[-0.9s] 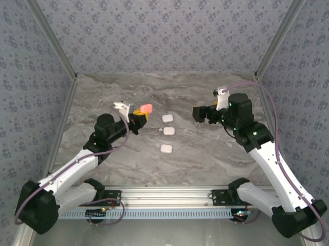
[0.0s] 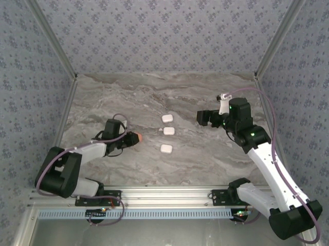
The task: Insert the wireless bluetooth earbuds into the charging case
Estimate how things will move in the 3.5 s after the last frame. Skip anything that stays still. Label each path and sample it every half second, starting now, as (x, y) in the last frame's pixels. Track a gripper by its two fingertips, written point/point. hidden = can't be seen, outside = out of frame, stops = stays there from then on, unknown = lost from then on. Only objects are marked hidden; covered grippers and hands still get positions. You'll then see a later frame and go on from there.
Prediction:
robot's left gripper: (136, 140)/(138, 139) (134, 140)/(140, 138) (120, 128)/(135, 124) (92, 119)/(112, 116) (86, 126)/(105, 122) (91, 125)/(109, 123) (97, 122)/(114, 122) (94, 117)/(111, 116)
robot's right gripper: (199, 113)/(217, 111) (203, 112)/(221, 111) (214, 110)/(235, 110) (231, 119)/(252, 124) (231, 125)/(249, 130) (220, 121)/(237, 122) (219, 118)/(236, 118) (218, 118)/(235, 118)

